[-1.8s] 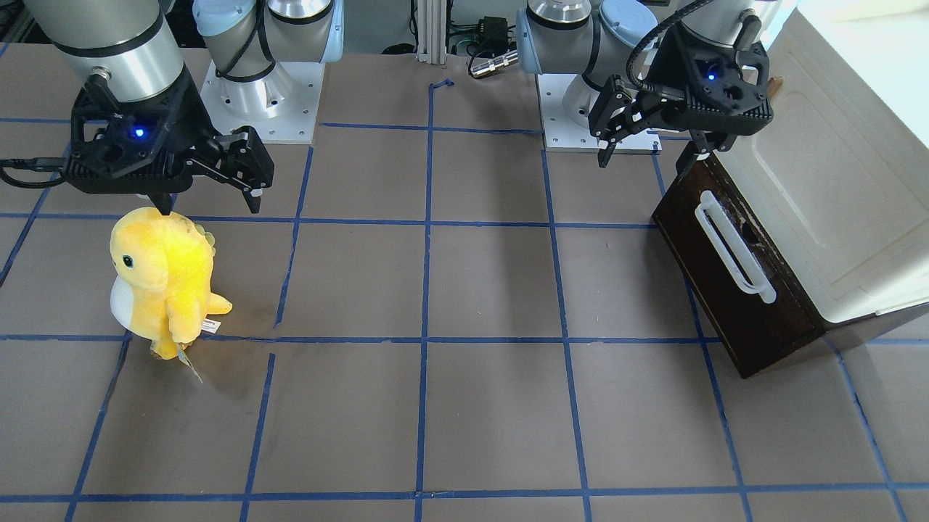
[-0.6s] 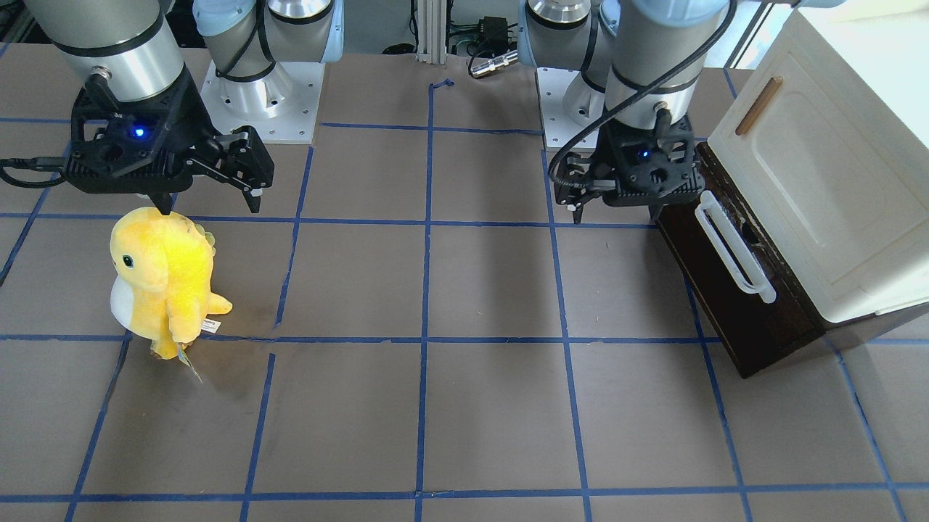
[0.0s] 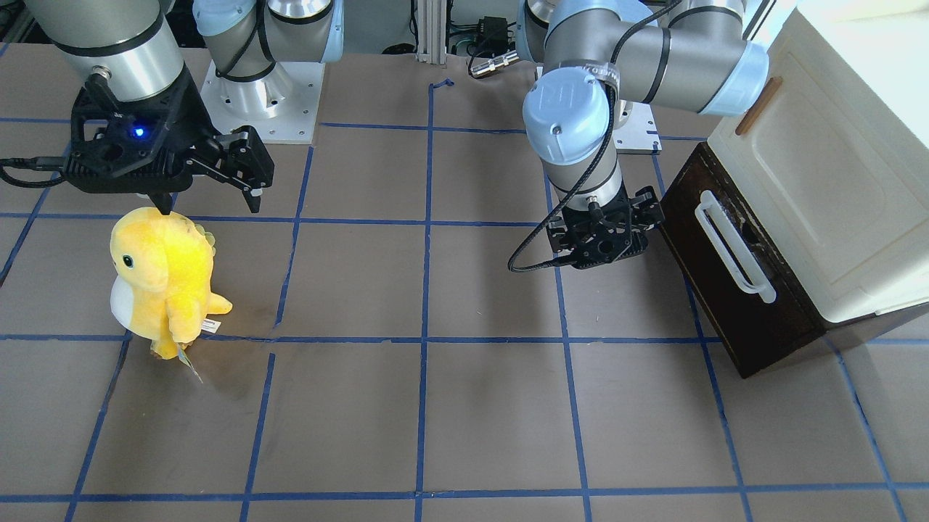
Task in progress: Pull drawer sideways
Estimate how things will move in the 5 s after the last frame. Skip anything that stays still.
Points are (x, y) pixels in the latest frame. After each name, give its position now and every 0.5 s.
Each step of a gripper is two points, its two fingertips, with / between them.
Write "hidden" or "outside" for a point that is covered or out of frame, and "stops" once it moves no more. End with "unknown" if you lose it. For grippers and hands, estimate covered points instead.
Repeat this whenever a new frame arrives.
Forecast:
robot's left gripper: (637, 234)/(578, 251) (685, 237)/(632, 259) (719, 234)/(669, 255) (732, 234)/(683, 254) (747, 240)/(699, 259) (749, 244)/(704, 261) (749, 245)/(706, 261) (750, 245)/(709, 261) (749, 246)/(709, 261) (747, 247)/(711, 261) (753, 245)/(718, 259)

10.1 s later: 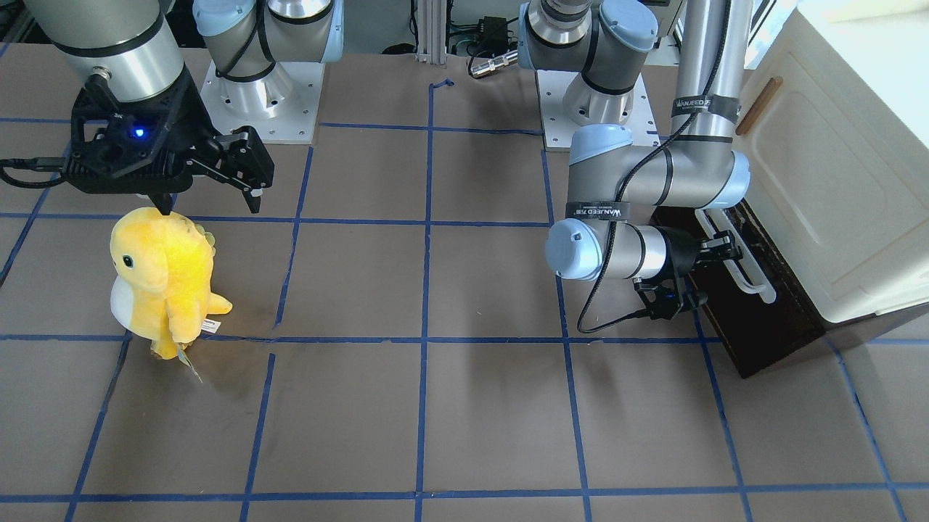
dark brown drawer with white handle: (758, 254) (758, 254) (757, 256) (755, 259) (745, 260) (736, 260) (727, 260) (720, 261) stops
robot's left gripper: (740, 251)/(726, 256) (739, 252)/(728, 256) (738, 253)/(726, 257) (733, 260)/(721, 264) (717, 263)/(706, 267) (704, 265)/(693, 268) (689, 267)/(678, 270) (681, 268)/(670, 271) (678, 268)/(667, 271) (677, 268)/(666, 271) (676, 269)/(655, 276)

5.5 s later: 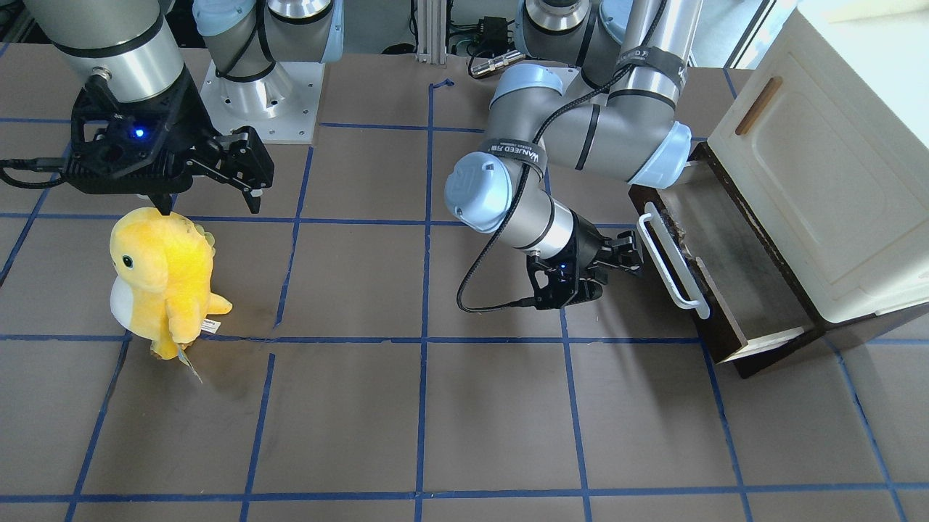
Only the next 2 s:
robot's left gripper: (642, 271)/(612, 278) (581, 247)/(541, 251) (592, 214)/(533, 211) (638, 203)/(569, 199) (647, 198)/(577, 195)

